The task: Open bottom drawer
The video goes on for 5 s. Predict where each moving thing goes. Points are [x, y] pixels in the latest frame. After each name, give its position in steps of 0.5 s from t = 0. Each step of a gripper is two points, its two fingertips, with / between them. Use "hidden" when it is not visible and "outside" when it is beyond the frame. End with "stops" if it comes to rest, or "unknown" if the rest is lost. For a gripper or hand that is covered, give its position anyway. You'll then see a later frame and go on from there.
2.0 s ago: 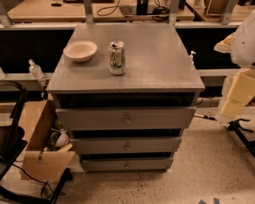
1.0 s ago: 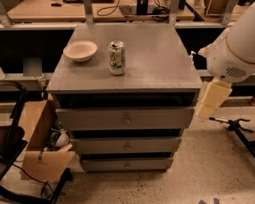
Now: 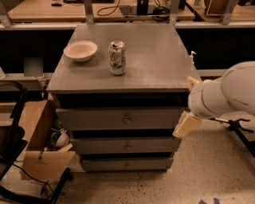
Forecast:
robot gripper: [188, 78]/[175, 135] [186, 73]/[171, 130] [184, 80]/[168, 135] [177, 107]/[162, 154] [176, 128]/[161, 171] [174, 129]/[160, 172] [173, 137]/[164, 180] [166, 147]/[159, 188] [157, 152]/[151, 191] [154, 152]/[150, 189] [152, 152]/[150, 186]

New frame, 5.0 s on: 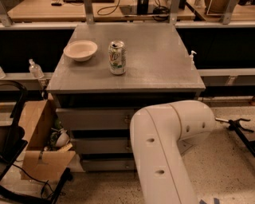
robot gripper: [152, 152]/[150, 186] [152, 152]/[150, 184] [152, 152]/[150, 182] [151, 152]/[151, 179] [151, 153]/[151, 175] [152, 157]/[152, 171] [152, 159]/[152, 168] stops

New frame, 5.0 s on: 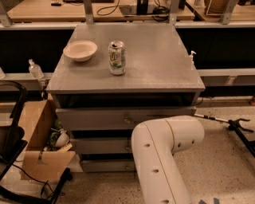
robot gripper: [152, 159]/[152, 168] [152, 159]/[152, 168] [151, 159]/[151, 168] [151, 160]/[151, 168] [149, 160]/[149, 168] [149, 160]/[149, 168] [152, 162]/[152, 170] [157, 165]/[157, 174] [161, 166]/[161, 177] [163, 165]/[164, 179] [162, 161]/[164, 184]

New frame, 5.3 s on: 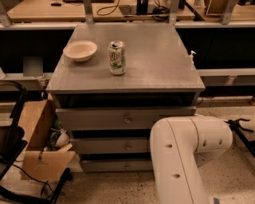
robot gripper: [161, 158]/[164, 186] [161, 157]/[164, 187] [158, 155]/[160, 185] [155, 154]/[157, 183] [155, 153]/[156, 182] [154, 153]/[156, 179] [153, 155]/[154, 174] [153, 158]/[153, 170] [153, 159]/[153, 168] [152, 162]/[152, 171] [152, 164]/[152, 173]

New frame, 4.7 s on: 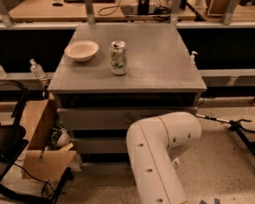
grey bottom drawer: [127, 165] [127, 166] [127, 167] [127, 167] [127, 168] [127, 169] stops
robot gripper: [151, 163]/[152, 171] [152, 165]/[152, 173] [152, 166]/[153, 175] [153, 168]/[153, 177] [153, 169]/[154, 178] [155, 171]/[155, 180] [157, 173]/[158, 182] [156, 173]/[157, 182] [155, 173]/[155, 182] stops

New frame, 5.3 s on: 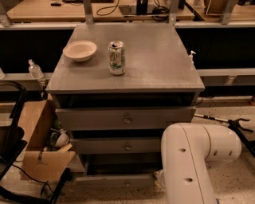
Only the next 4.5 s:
robot gripper: [154, 173]/[155, 182] [153, 166]/[160, 195] [153, 166]/[160, 198] [153, 170]/[158, 195] [154, 175]/[155, 190] [154, 178]/[155, 189] [154, 180]/[155, 189] [154, 180]/[155, 190] [154, 181]/[155, 190] [154, 183]/[155, 191]

